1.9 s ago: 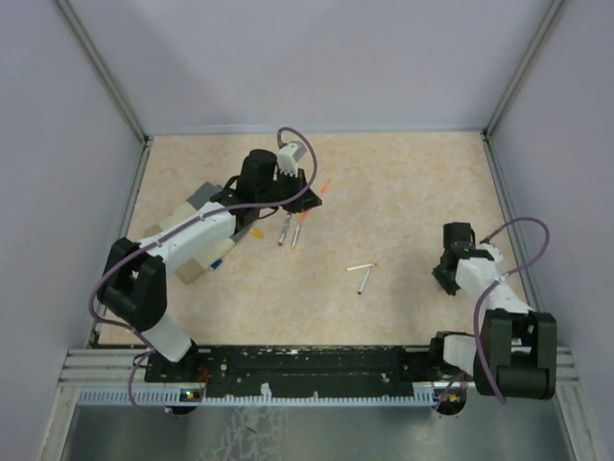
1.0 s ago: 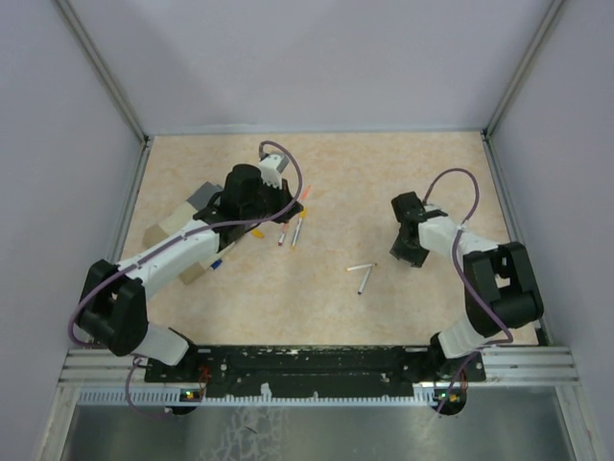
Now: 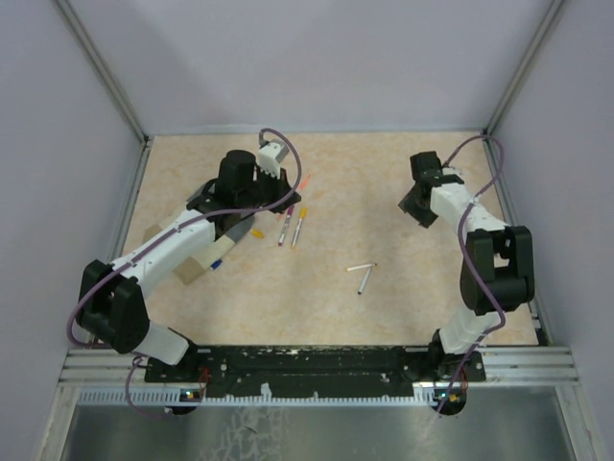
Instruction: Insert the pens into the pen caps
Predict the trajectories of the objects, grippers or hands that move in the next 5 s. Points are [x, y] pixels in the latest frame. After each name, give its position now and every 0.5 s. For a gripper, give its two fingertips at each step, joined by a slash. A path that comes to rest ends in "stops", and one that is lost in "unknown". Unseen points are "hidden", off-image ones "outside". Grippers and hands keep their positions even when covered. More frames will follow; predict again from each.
robot's right gripper: [408, 213]/[420, 222] [403, 234]/[412, 243] [404, 233]/[412, 240] [406, 233]/[408, 235] [383, 231]/[385, 231] [380, 238]/[382, 238] [380, 239]/[385, 238] [379, 240]/[384, 239] [379, 240]/[385, 240] [381, 241]/[385, 240] [384, 244]/[385, 243]

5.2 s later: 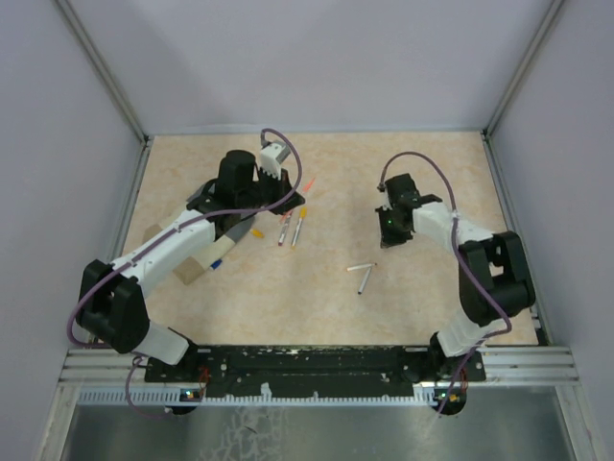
orange pen: [298, 200] [309, 205] [318, 209] [322, 215] [323, 218] [328, 218] [329, 215] [330, 215] [331, 214] stops
robot's left gripper: [302, 199]/[302, 199] [314, 204]/[314, 204] [324, 216]/[324, 216] [328, 218]/[328, 218] [327, 220]/[327, 220] [334, 218]/[334, 218] [336, 217]/[336, 217] [337, 217]/[337, 217] [337, 215]/[337, 215] stops
robot's right gripper: [384, 246]/[385, 245] [359, 213]/[360, 213] [352, 195]/[353, 195] [355, 183]/[356, 183] [355, 184]/[356, 184] [361, 172]/[361, 172] [359, 173]/[359, 173] [357, 173]/[358, 173] [355, 174]/[355, 174] stops

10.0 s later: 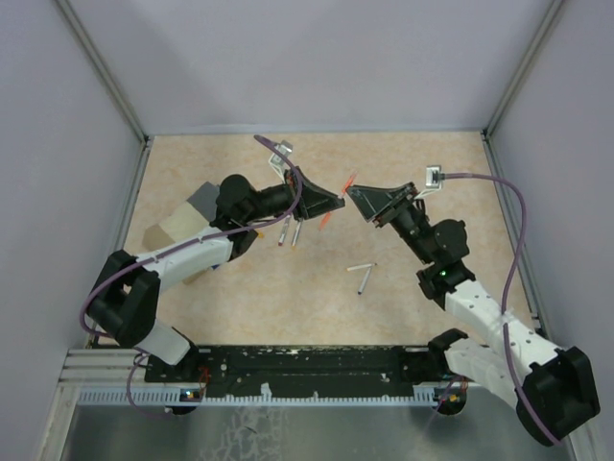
orange pen: [337, 203] [337, 203] [337, 203] [336, 203] [335, 208] [334, 219] [330, 215] [326, 207] [319, 208] [304, 227] [282, 214]
translucent orange pen cap: [352, 179] [352, 180] [351, 179] [350, 180] [349, 186] [347, 199] [343, 195] [339, 185] [331, 185] [313, 210] [288, 193]
robot's left gripper: [344, 201]/[344, 201] [344, 202]/[344, 202] [343, 202]/[343, 202] [343, 202]/[343, 202] [343, 206]/[343, 206] [341, 216]/[341, 216] [341, 215]/[341, 215] [336, 202]/[336, 202] [325, 204]/[325, 204] [308, 226]/[308, 226] [284, 213]/[284, 213]
robot's right gripper: [348, 186]/[353, 185] [358, 185]/[365, 186] [353, 166]/[360, 167] [350, 170]/[352, 170] [348, 177]/[349, 178] [346, 193]/[346, 193] [347, 189]/[347, 189] [332, 196]/[338, 195] [343, 205]/[355, 204] [354, 235]/[368, 236] [355, 242]/[369, 243]

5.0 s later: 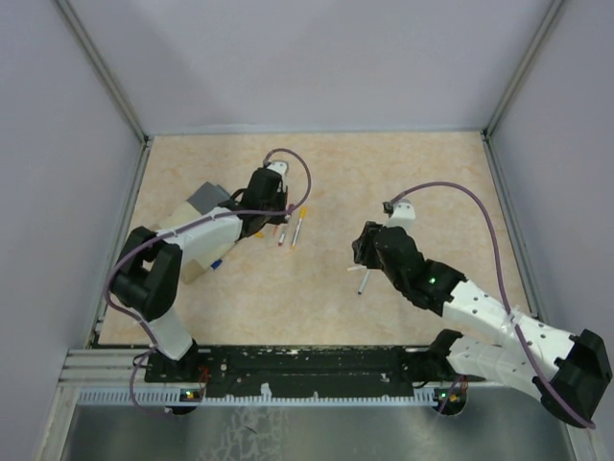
translucent orange pen cap: [287, 192] hidden hidden hidden hidden [281, 206] stops
robot's left gripper: [282, 212]/[282, 212] [279, 216]/[279, 216] [276, 220]/[277, 220] [274, 218]/[278, 219] [272, 207]/[278, 208] [263, 185]/[270, 186] [251, 190]/[265, 191] [241, 183]/[269, 177] [243, 176]/[262, 163] [247, 165]/[262, 153] [259, 168]/[267, 156]
robot's right gripper: [354, 243]/[368, 243] [351, 247]/[365, 247] [350, 247]/[364, 247] [350, 247]/[364, 248] [351, 242]/[370, 242] [344, 224]/[372, 223] [336, 211]/[364, 208] [322, 177]/[350, 174] [284, 150]/[310, 143] [251, 136]/[277, 127] [241, 141]/[267, 129]

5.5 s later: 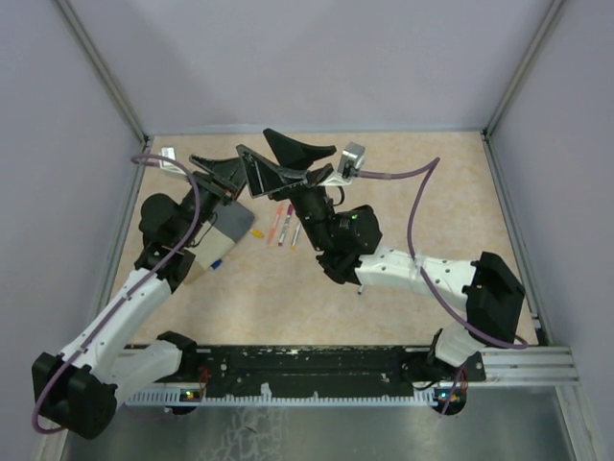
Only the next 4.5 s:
robot's left gripper: [251, 167]/[255, 154] [246, 177]/[247, 165] [246, 180]/[248, 167] [269, 190]/[272, 175] [291, 197]/[294, 183] [275, 201]/[291, 191] [249, 216]/[274, 209] [235, 225]/[263, 221] stops
robot's right gripper: [240, 145]/[265, 130] [231, 166]/[257, 149] [240, 163]/[266, 147] [257, 179]/[286, 168] [298, 170]/[326, 171] [349, 176]/[378, 185] [355, 228]/[386, 234] [369, 260]/[390, 265] [364, 276]/[378, 280] [362, 285]/[369, 286]

